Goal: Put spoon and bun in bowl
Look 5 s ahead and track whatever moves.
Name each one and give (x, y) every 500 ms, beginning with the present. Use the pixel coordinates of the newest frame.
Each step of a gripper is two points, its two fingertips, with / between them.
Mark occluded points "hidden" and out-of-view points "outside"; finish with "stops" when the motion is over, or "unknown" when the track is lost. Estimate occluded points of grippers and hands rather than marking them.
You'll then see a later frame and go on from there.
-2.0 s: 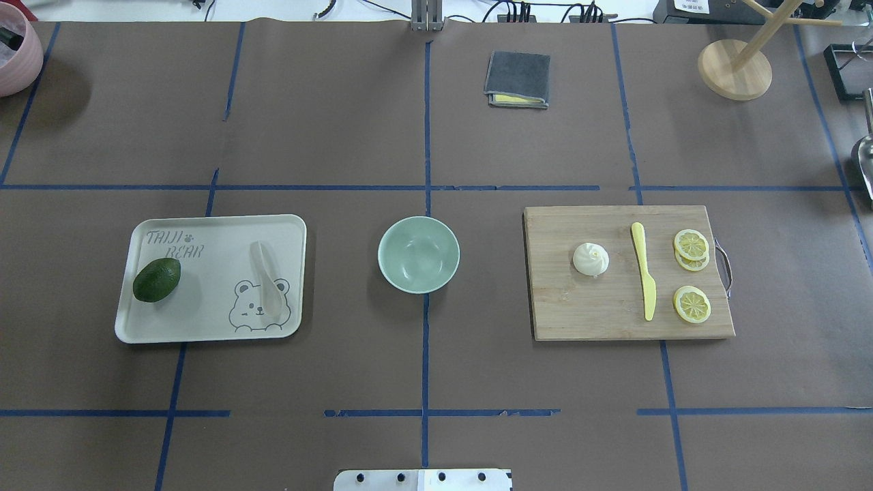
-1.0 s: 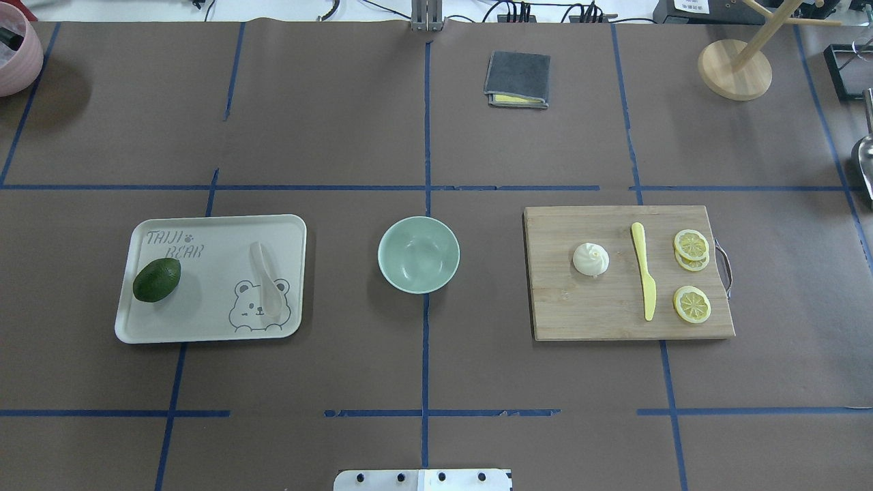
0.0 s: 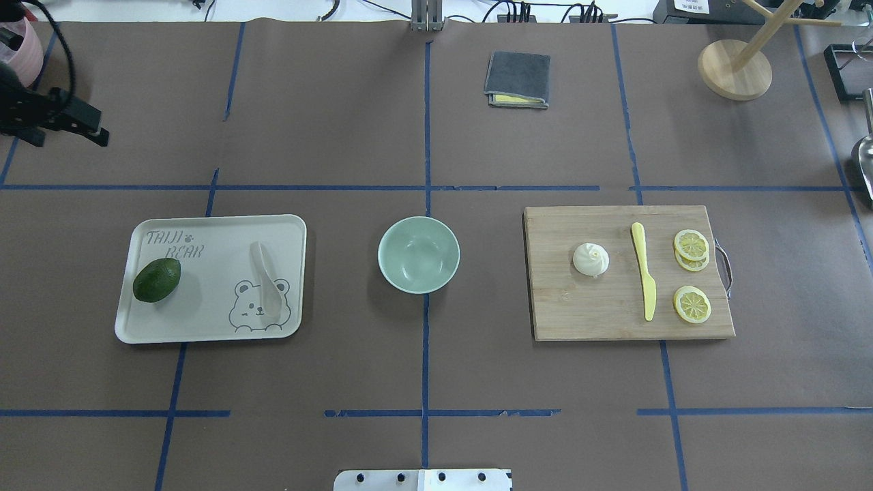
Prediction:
white soup spoon: (269, 285) (269, 285) (269, 285) (269, 285) (268, 285) (266, 285) (265, 282) (256, 249) (273, 221) (322, 211) (361, 213)
robot's left gripper: (42, 141)/(102, 142) (146, 198)/(203, 186) (209, 242)/(260, 227) (230, 256)/(275, 243) (243, 273)/(284, 262) (251, 274)/(275, 268) (260, 269)/(268, 267) (249, 235)/(257, 232) (265, 201)/(273, 197) (309, 188)/(318, 183) (346, 192)/(354, 187)
robot's right gripper: outside outside (811, 142)/(866, 150) (772, 156)/(828, 161) (769, 158)/(824, 163) (764, 158)/(819, 164) (754, 162)/(810, 167) (692, 193)/(748, 196) (607, 233)/(660, 234) (580, 243)/(631, 244) (563, 254)/(612, 253)

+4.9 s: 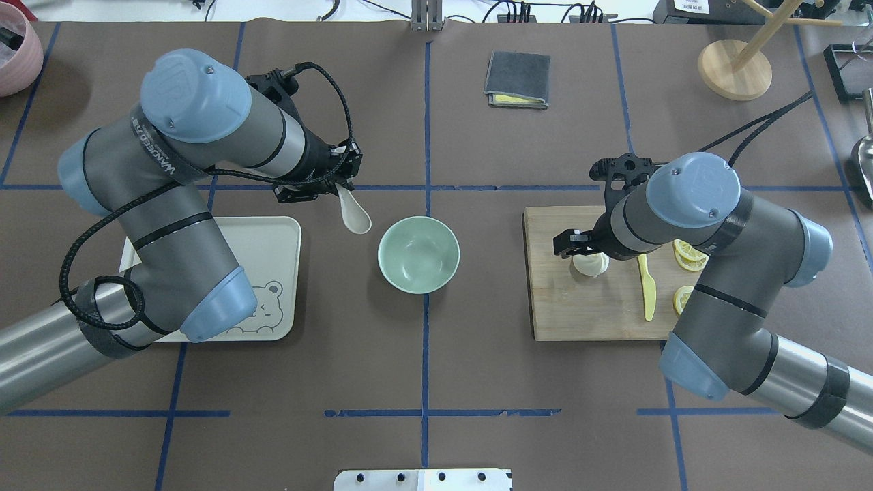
white soup spoon: (352, 209) (382, 222) (390, 226) (408, 231) (416, 247) stops
white steamed bun: (591, 259) (590, 259) (587, 256) (589, 243) (585, 237) (534, 215) (466, 217) (427, 230) (417, 256) (415, 274) (409, 273)
robot's left gripper: (339, 190)/(348, 185) (370, 204)/(378, 199) (379, 211)/(387, 206) (396, 214)/(403, 209) (389, 222)/(417, 204) (350, 198)/(397, 174) (266, 159)/(320, 146) (199, 132)/(257, 126) (112, 100)/(174, 103) outside/(60, 93) outside
robot's right gripper: (566, 252)/(616, 251) (564, 257)/(610, 256) (583, 247)/(594, 247) (585, 237)/(591, 237) (582, 229)/(587, 229) (535, 207)/(540, 207) (466, 202)/(471, 203) (421, 226)/(427, 226) (399, 227)/(439, 229) (402, 221)/(456, 225) (488, 181)/(546, 179)

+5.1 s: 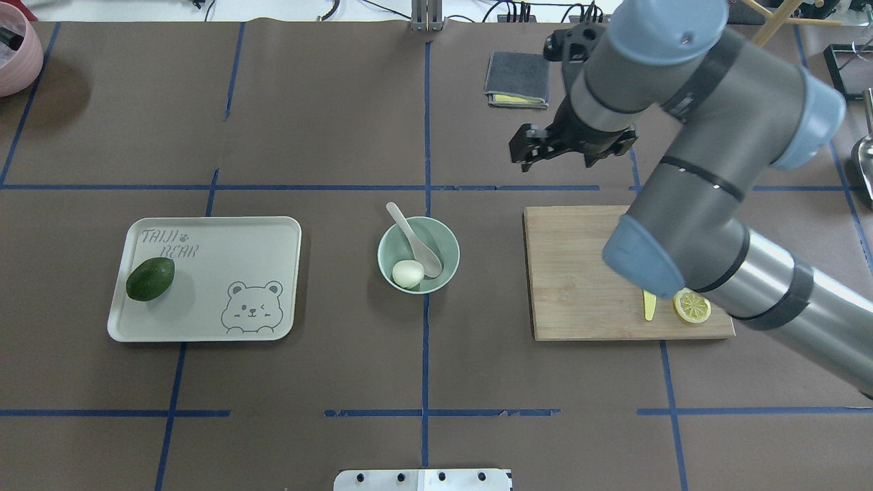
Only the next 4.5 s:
robot's right gripper: (530, 165)/(588, 161) (705, 136)/(760, 125) (856, 152)/outside outside outside outside stops

